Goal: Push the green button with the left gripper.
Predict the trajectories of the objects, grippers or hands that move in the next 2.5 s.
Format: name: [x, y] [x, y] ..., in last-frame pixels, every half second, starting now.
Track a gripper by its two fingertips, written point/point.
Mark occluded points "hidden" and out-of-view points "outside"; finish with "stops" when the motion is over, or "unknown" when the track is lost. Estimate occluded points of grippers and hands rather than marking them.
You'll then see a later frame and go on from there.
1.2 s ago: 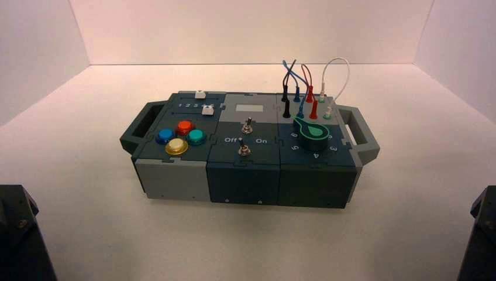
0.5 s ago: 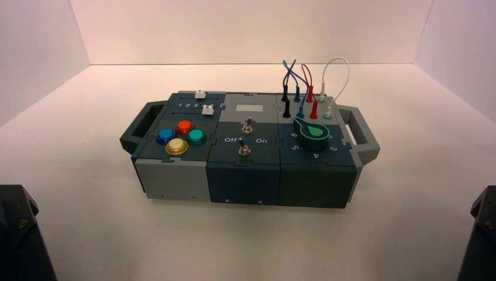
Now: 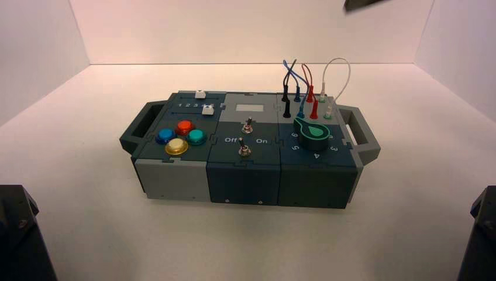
robot's left gripper: outside [126, 12]/[126, 12] [165, 64]/[165, 64] [196, 94]/[196, 94] [196, 117]/[196, 117] [198, 132]/[198, 132]
robot's right gripper: outside [327, 33]/[327, 33] [322, 49]/[322, 48] [322, 51]/[322, 51] stops

